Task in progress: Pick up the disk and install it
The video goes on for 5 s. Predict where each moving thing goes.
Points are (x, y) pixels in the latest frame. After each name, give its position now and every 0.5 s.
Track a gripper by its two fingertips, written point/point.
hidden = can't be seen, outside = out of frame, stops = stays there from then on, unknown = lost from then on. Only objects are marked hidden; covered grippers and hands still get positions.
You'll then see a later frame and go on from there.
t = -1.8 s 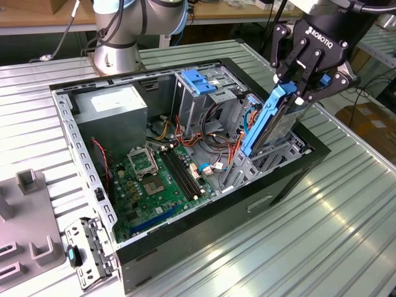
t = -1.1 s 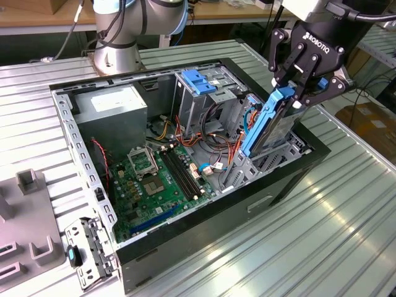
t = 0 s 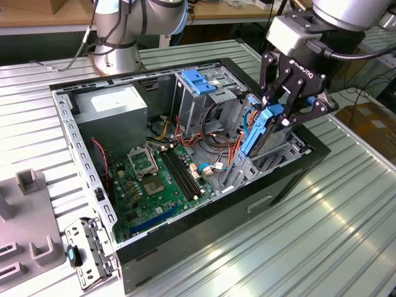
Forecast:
hard disk in blue caddy: (272, 133) (261, 150) (254, 160) stops
gripper: (266, 117)/(276, 129) (261, 123)/(273, 137) (260, 127)/(272, 140) (266, 130)/(272, 137) (269, 134)/(269, 135) stops

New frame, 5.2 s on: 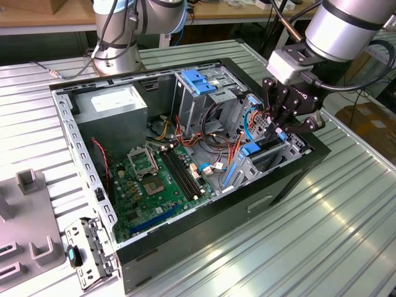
gripper: (271, 134)/(271, 135) (271, 134)/(271, 135) (271, 134)/(271, 135) (272, 134)/(272, 135) (273, 132)/(274, 133) (275, 129)/(276, 130) (275, 129)/(276, 129) (276, 128)/(277, 128) (280, 126)/(280, 127) (283, 125)/(283, 125) (283, 125)/(284, 125)

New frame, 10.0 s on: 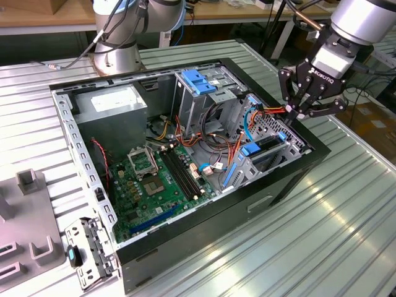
gripper: (289, 121)/(289, 121) (288, 120)/(289, 121) (289, 120)/(289, 121) (289, 120)/(289, 121) (288, 121)/(289, 121) (288, 121)/(289, 121) (286, 118)/(287, 118) (285, 117)/(286, 117) (284, 115)/(284, 115) (282, 112)/(282, 113) (283, 111)/(284, 111)

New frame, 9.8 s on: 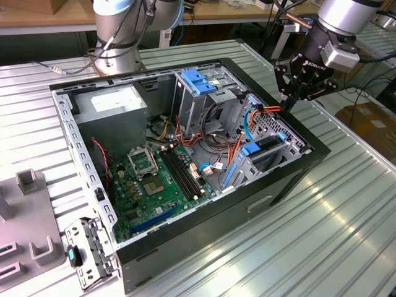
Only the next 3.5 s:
gripper: (283, 107)/(287, 108) (281, 108)/(284, 109) (277, 109)/(281, 110) stops

